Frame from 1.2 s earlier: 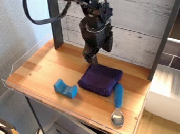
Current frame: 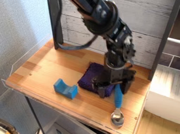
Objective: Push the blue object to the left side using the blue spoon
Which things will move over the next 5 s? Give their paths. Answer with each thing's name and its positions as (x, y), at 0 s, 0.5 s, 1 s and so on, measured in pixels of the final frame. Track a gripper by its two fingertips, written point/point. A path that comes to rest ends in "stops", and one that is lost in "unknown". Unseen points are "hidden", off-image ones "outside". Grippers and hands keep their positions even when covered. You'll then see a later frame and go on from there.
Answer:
blue-handled spoon: (118, 106) (118, 106) (119, 106) (121, 106) (114, 105) (105, 104) (96, 103) (83, 101) (74, 97) (66, 90) (61, 83)
blue arch block: (66, 89) (66, 89) (66, 89) (66, 89) (66, 89) (66, 89) (66, 89) (60, 87) (53, 82) (48, 77) (46, 73)
black robot gripper: (102, 98)/(124, 93) (106, 107)/(128, 106) (113, 110)/(126, 109) (116, 110)/(126, 110) (110, 110)/(119, 108) (102, 110)/(110, 107) (94, 110)/(102, 105) (81, 108)/(89, 102) (72, 105)/(79, 98) (65, 96)/(71, 90) (59, 88)/(65, 83)

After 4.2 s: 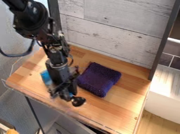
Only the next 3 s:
blue-handled spoon: (69, 94) (64, 87) (59, 80) (57, 71) (57, 68) (59, 75) (63, 83)
blue arch block: (50, 79) (47, 75) (45, 72) hidden hidden hidden (46, 59)
black robot gripper: (68, 101)/(75, 95) (63, 93)/(69, 87) (57, 85)/(63, 80) (56, 76)/(61, 71) (56, 73)/(61, 67) (58, 80)/(63, 75) (62, 89)/(68, 84)

